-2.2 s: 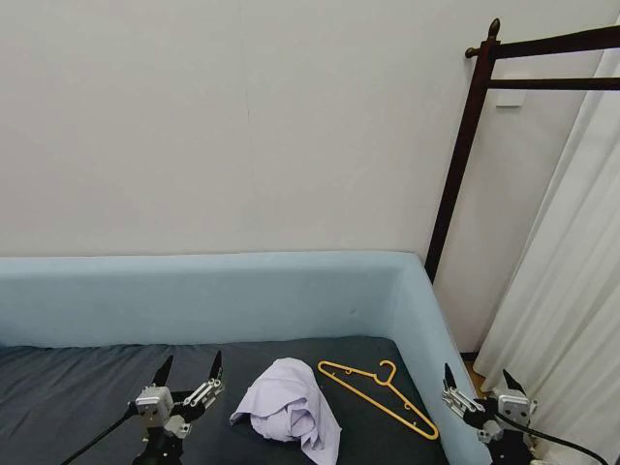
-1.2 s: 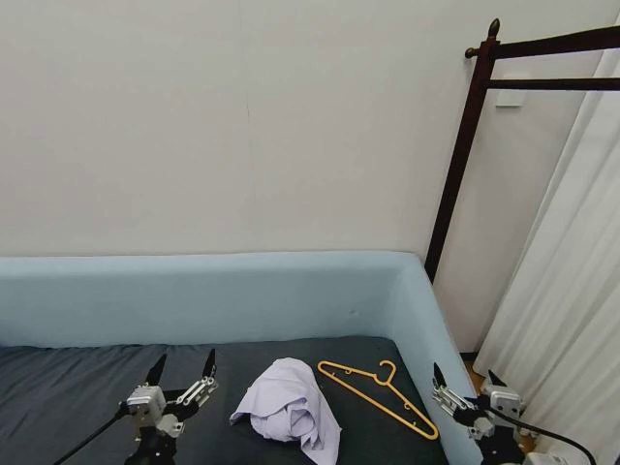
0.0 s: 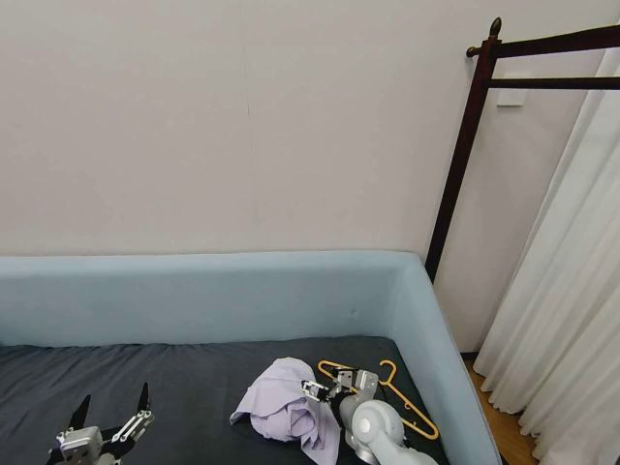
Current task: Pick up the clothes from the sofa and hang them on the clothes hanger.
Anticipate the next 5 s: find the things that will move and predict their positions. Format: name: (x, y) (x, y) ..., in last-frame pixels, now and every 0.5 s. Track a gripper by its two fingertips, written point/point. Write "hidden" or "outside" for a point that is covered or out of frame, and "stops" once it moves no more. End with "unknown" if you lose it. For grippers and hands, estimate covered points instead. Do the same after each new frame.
lavender shirt: (289, 406) (289, 406) (289, 407) (298, 392) (311, 346) (327, 286) (337, 315) (345, 398) stops
robot's left gripper: (90, 400)/(143, 387) (86, 406)/(140, 392) (83, 406)/(137, 392) (93, 403)/(145, 391) (87, 399)/(139, 386) (97, 389)/(147, 378) (106, 386)/(154, 375) (115, 379)/(162, 369) (82, 400)/(133, 388) (59, 410)/(115, 396) (69, 409)/(124, 395)
robot's right gripper: (333, 391)/(306, 381) (321, 404)/(300, 395) (312, 402)/(306, 399) (309, 350)/(309, 350) (322, 245)/(322, 245) (340, 163)/(340, 163) (372, 305)/(372, 305) (377, 431)/(371, 431) (337, 360)/(315, 366) (332, 363)/(307, 377) (339, 376)/(322, 385)

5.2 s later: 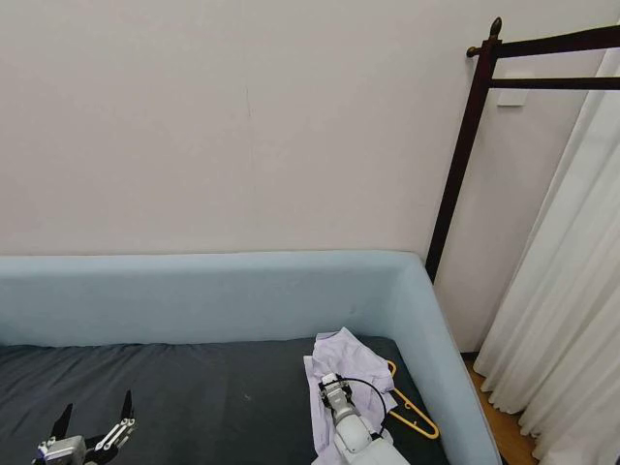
lavender shirt: (349, 398) (349, 397) (330, 394) (292, 379) (307, 397) (323, 415) (330, 417) stops
robot's left gripper: (72, 408)/(126, 395) (75, 407)/(128, 394) (75, 402)/(128, 390) (72, 400)/(125, 387) (104, 391)/(153, 380) (88, 395)/(140, 384) (74, 400)/(128, 387) (85, 399)/(137, 387) (70, 407)/(125, 394) (76, 406)/(130, 393) (71, 409)/(126, 395)
robot's right gripper: (337, 376)/(325, 382) (333, 376)/(333, 376) (292, 322)/(291, 322) (270, 259)/(270, 259) (377, 409)/(377, 409) (374, 409)/(357, 414) (398, 402)/(370, 423) (377, 375)/(350, 397) (367, 376)/(351, 398) (364, 385)/(353, 405) (352, 392)/(346, 408)

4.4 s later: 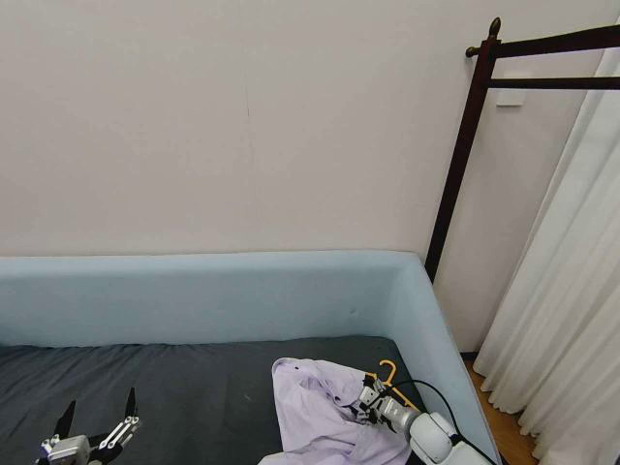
lavender shirt: (331, 418) (331, 418) (331, 418) (330, 414) (320, 395) (296, 361) (268, 321) (268, 328) (280, 370) (263, 371) (267, 369)
robot's left gripper: (75, 405)/(129, 392) (71, 409)/(126, 395) (72, 408)/(126, 395) (78, 405)/(130, 392) (123, 386)/(167, 381) (154, 377)/(192, 382) (161, 365)/(199, 375) (156, 370)/(195, 380) (162, 366)/(199, 369) (190, 360)/(224, 365) (232, 368)/(264, 380)
robot's right gripper: (364, 383)/(351, 405) (355, 391)/(349, 407) (348, 396)/(345, 405) (346, 385)/(346, 385) (317, 295)/(316, 295) (280, 222)/(280, 222) (265, 103)/(264, 103) (276, 175)/(276, 176) (281, 239)/(281, 240) (251, 238)/(251, 238) (250, 236)/(250, 236)

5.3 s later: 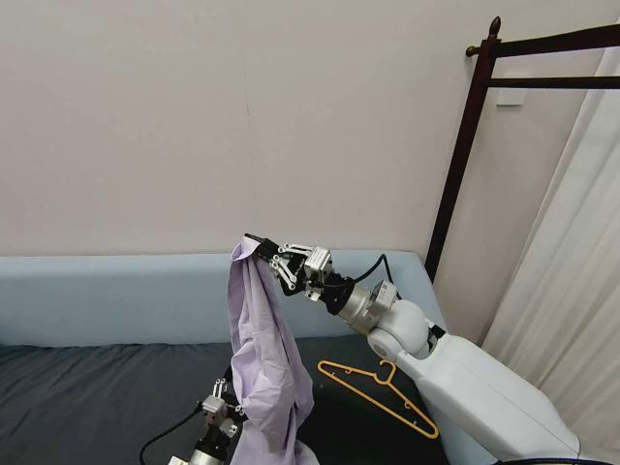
lavender shirt: (268, 367) (260, 358) (243, 323) (240, 312) (261, 356) (271, 365) (269, 366) (266, 366) (266, 366) (268, 364) (251, 325)
robot's left gripper: (239, 361)/(263, 368) (240, 362)/(246, 363) (174, 284)/(174, 284) (166, 283)/(167, 283) (216, 365)/(234, 371) (188, 375)/(226, 391) (185, 372)/(221, 380) (235, 384)/(269, 399) (249, 380)/(271, 388) (244, 380)/(247, 381) (163, 286)/(164, 286)
robot's right gripper: (251, 237)/(251, 237) (255, 229)/(254, 229) (310, 175)/(310, 175) (317, 160)/(317, 160) (295, 234)/(295, 234) (301, 216)/(301, 216) (287, 220)/(287, 220) (285, 215)/(284, 216) (287, 217)/(287, 217) (293, 218)/(293, 219) (338, 187)/(338, 187)

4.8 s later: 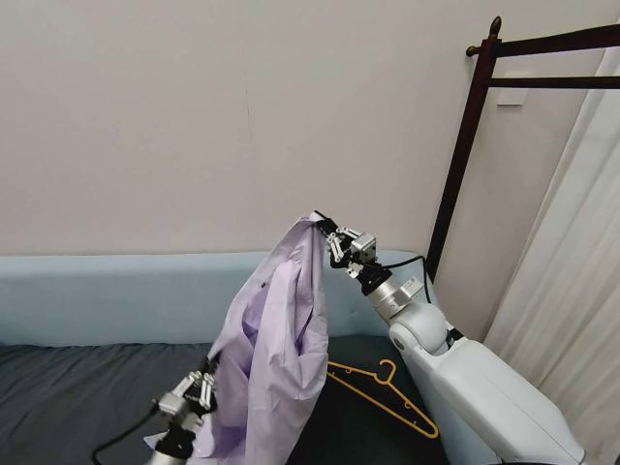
lavender shirt: (270, 354) (223, 282) (235, 343) (243, 391) (241, 408) (237, 411) stops
orange plastic hanger: (380, 395) (380, 395) (380, 395) (380, 395) (380, 395) (380, 395) (380, 395) (379, 395) (364, 372) (340, 352) (314, 395)
robot's left gripper: (216, 350)/(216, 350) (75, 220)/(75, 220) (108, 289)/(109, 289) (153, 344)/(153, 344) (149, 345)/(149, 345) (151, 344)/(151, 344) (161, 340)/(161, 340) (165, 339)/(165, 339) (167, 340)/(167, 340) (159, 336)/(159, 336) (156, 334)/(156, 334)
robot's right gripper: (319, 213)/(319, 213) (350, 139)/(350, 139) (338, 226)/(337, 226) (309, 327)/(309, 327) (343, 350)/(330, 357) (391, 364)/(370, 380) (409, 390)/(391, 397) (407, 394)/(397, 398) (400, 389)/(399, 390) (370, 350)/(369, 351) (360, 410)/(359, 412)

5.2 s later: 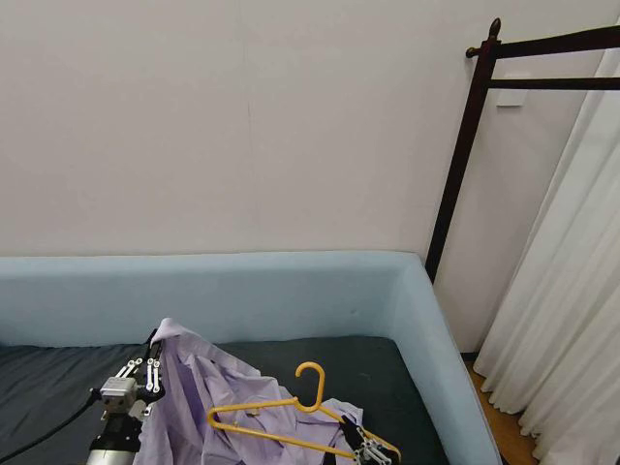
lavender shirt: (234, 411) (236, 411) (247, 413) (228, 394) (219, 388) (229, 390) (244, 394) (224, 408) (206, 418) stops
orange plastic hanger: (303, 421) (289, 418) (271, 398) (262, 341) (249, 322) (259, 321) (274, 325) (245, 347) (228, 359) (226, 361) (192, 357)
robot's left gripper: (156, 334)/(156, 334) (160, 334)/(160, 334) (176, 343)/(176, 343) (229, 362)/(229, 362) (258, 367)/(258, 367) (222, 379)/(241, 387) (187, 334)/(222, 372) (181, 334)/(194, 380) (183, 370)/(186, 393) (182, 382)/(182, 385) (155, 380)/(155, 382)
robot's right gripper: (344, 421)/(343, 422) (332, 418)/(331, 419) (309, 398)/(308, 399) (303, 341)/(302, 342) (302, 308)/(300, 309) (302, 309)/(301, 310) (317, 319)/(316, 320) (283, 339)/(282, 340) (267, 341)/(266, 342) (265, 343)/(264, 344) (290, 374)/(275, 395)

